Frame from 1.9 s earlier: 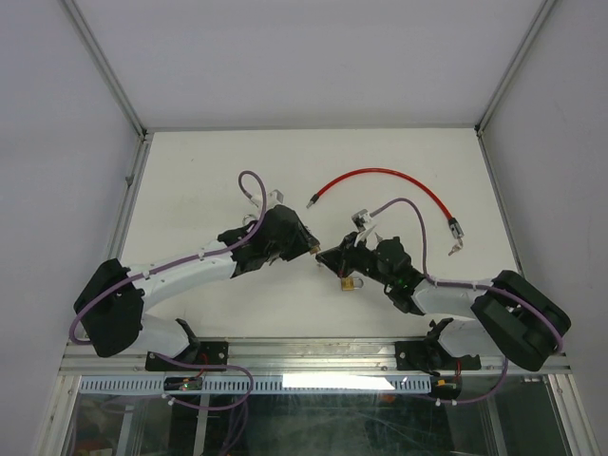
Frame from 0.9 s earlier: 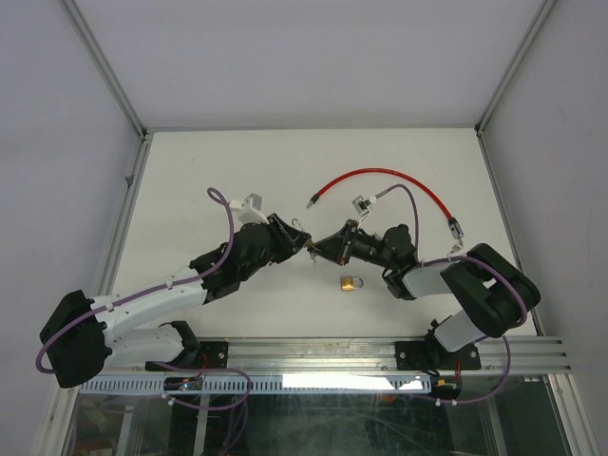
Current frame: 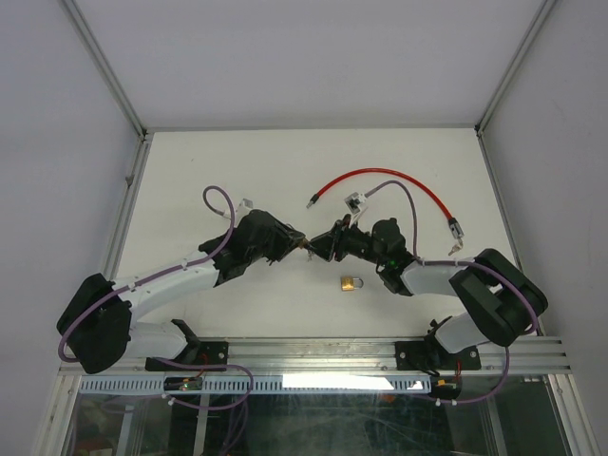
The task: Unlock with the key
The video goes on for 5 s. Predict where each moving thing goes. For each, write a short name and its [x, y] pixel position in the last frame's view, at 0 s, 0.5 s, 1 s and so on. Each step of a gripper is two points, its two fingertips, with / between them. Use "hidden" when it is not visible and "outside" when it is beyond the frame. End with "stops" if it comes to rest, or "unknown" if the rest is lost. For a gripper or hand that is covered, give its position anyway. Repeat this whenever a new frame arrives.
small brass padlock with long shackle: [297, 237] [298, 237] [296, 237] [294, 238] [293, 240] [293, 239] [293, 227] [294, 223] [294, 224] [293, 225] [288, 229]
robot's left gripper: [297, 242]/[302, 236] [297, 242]/[302, 235] [295, 241]/[300, 234] [294, 242]/[298, 235] [296, 248]/[301, 241] [292, 244]/[297, 238] [293, 242]/[297, 237] [306, 242]/[307, 241] [279, 234]/[288, 226] [288, 233]/[292, 229] [291, 230]/[293, 228]
robot's right gripper: [305, 244]/[310, 240] [303, 247]/[308, 243] [304, 247]/[308, 245] [305, 247]/[305, 247] [305, 249]/[305, 249] [301, 246]/[301, 246] [300, 244]/[300, 244] [300, 235]/[300, 235] [303, 238]/[303, 238] [300, 237]/[300, 237] [296, 242]/[296, 242]

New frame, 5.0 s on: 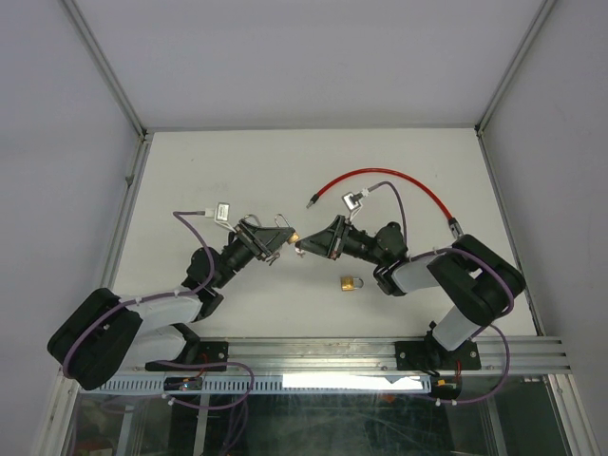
small brass padlock with long shackle: [288, 229] [286, 228] [279, 226] [278, 225] [279, 225] [276, 224] [275, 223] [278, 225] [283, 227] [277, 226] [274, 224]
robot's left gripper: [291, 230]/[293, 228] [294, 230]/[295, 230] [287, 226]/[287, 226] [286, 225]/[286, 224] [288, 226]/[288, 225] [286, 223]/[286, 222] [285, 223]/[285, 222] [289, 225]/[289, 225] [294, 230]/[295, 230] [287, 227]/[288, 227] [281, 223]/[282, 222]
robot's right gripper: [296, 242]/[296, 242] [294, 241]/[294, 241] [296, 244]/[296, 244] [293, 242]/[293, 242] [291, 243]/[291, 243] [289, 238]/[289, 238] [288, 238]/[288, 238] [292, 239]/[292, 239] [296, 243]/[296, 243] [299, 228]/[299, 229] [290, 265]/[295, 254]

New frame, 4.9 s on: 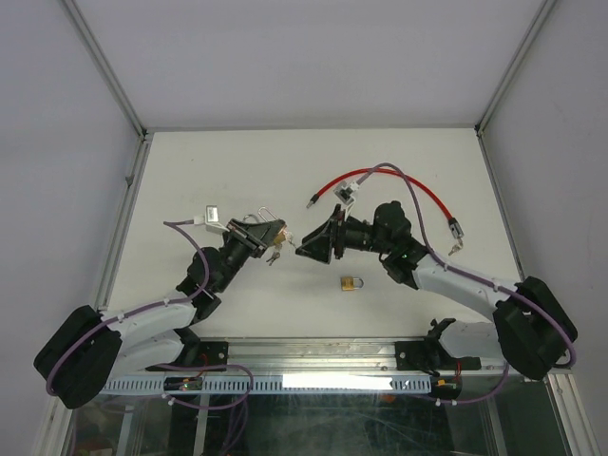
small brass padlock with long shackle: [274, 223] [274, 227] [273, 228] [273, 229] [273, 229] [276, 230] [276, 229] [273, 227] [270, 236] [279, 254] [287, 256]
pair of small silver keys on a ring: [291, 240] [288, 243] [286, 244] [284, 243] [283, 242] hidden [290, 241] [287, 240] [283, 254] [288, 276] [294, 276]
robot's left gripper: [282, 222]/[282, 221] [280, 226]/[281, 224] [276, 230]/[277, 228] [277, 231]/[278, 229] [278, 232]/[279, 230] [282, 231]/[283, 229] [284, 228]/[285, 226] [280, 227]/[281, 226] [275, 239]/[277, 238] [285, 259]/[287, 259] [294, 262]/[295, 263]
robot's right gripper: [296, 251]/[301, 241] [267, 298]/[271, 278] [285, 252]/[297, 229] [288, 247]/[300, 225] [284, 245]/[296, 224] [286, 236]/[286, 236] [287, 234]/[287, 234] [281, 243]/[288, 232] [302, 250]/[322, 229] [302, 254]/[322, 239] [284, 242]/[297, 231]

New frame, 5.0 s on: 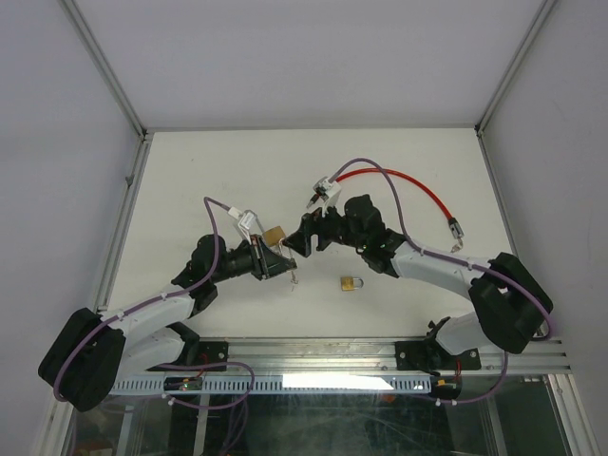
small brass padlock with long shackle: [287, 256] [291, 255] [309, 250] [309, 252] [300, 255] [297, 255] [297, 255] [297, 255] hidden [297, 255] [297, 255]
pair of small silver keys on a ring: [294, 276] [297, 275] [317, 270] [323, 269] [317, 270] [313, 270] [313, 270] [313, 270] hidden hidden [313, 270]
medium brass padlock with short shackle: [351, 283] [351, 283] [351, 283] [351, 283] [351, 283] [351, 283] [351, 283] [349, 282] [334, 277] [326, 273] [325, 273]
robot's left gripper: [294, 262]/[295, 263] [293, 261]/[295, 261] [276, 261]/[292, 258] [259, 252]/[277, 245] [252, 253]/[270, 244] [257, 258]/[278, 250] [264, 252]/[286, 247] [258, 250]/[281, 246] [251, 248]/[275, 244] [241, 243]/[265, 237] [239, 244]/[262, 236]
robot's right gripper: [284, 241]/[299, 229] [284, 245]/[284, 245] [307, 243]/[307, 243] [305, 244]/[305, 244] [286, 249]/[289, 247] [299, 244]/[323, 234] [336, 269]/[363, 264] [340, 285]/[355, 280] [327, 282]/[333, 275] [316, 287]/[330, 269] [319, 283]/[345, 278]

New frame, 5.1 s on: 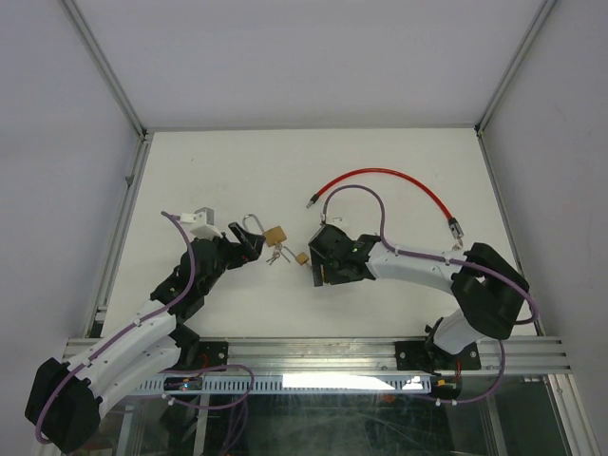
small silver key set: hidden hidden hidden hidden [379, 238] [380, 242] [364, 252] [337, 268] hidden hidden hidden
robot's left gripper: [239, 244]/[262, 236] [238, 243]/[262, 236] [238, 243]/[262, 236] [238, 244]/[262, 237] [238, 244]/[262, 237] [240, 247]/[263, 240] [257, 251]/[278, 246] [279, 253]/[295, 246] [296, 258]/[303, 248] [304, 260]/[310, 253] [291, 259]/[299, 251]
robot's right gripper: [319, 281]/[343, 278] [315, 273]/[331, 270] [318, 275]/[335, 270] [351, 244]/[370, 241] [373, 240]/[388, 240] [378, 237]/[380, 236] [365, 244]/[365, 244] [337, 256]/[337, 256] [315, 263]/[315, 263] [306, 265]/[306, 265] [306, 266]/[306, 266]

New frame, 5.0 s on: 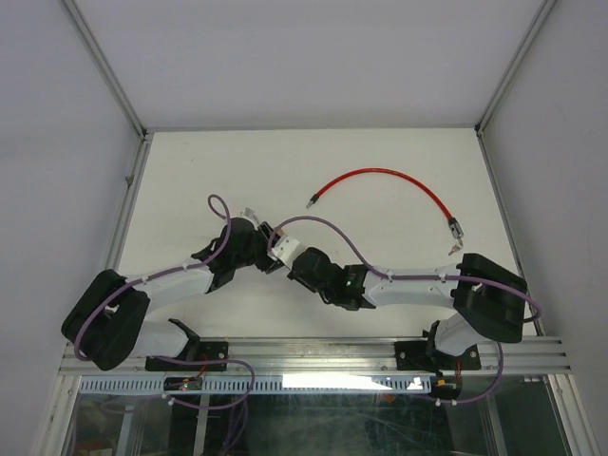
small silver key set: hidden hidden [304, 279] [301, 273] [296, 269] [290, 262] [289, 262] [287, 260] [286, 260] [283, 249] [284, 249]
robot's left gripper: [290, 258]/[298, 249] [262, 259]/[272, 249] [256, 259]/[266, 250] [258, 261]/[269, 252] [270, 263]/[278, 253] [279, 260]/[284, 252] [282, 260]/[286, 253] [283, 259]/[285, 255] [283, 254]/[284, 254] [280, 242]/[280, 242] [280, 231]/[280, 231]
robot's right gripper: [306, 267]/[306, 267] [303, 275]/[309, 270] [307, 276]/[314, 273] [307, 271]/[310, 270] [303, 263]/[303, 263] [296, 260]/[296, 260] [293, 258]/[293, 258] [293, 257]/[293, 257] [291, 258]/[291, 258] [296, 263]/[306, 256] [297, 261]/[308, 241]

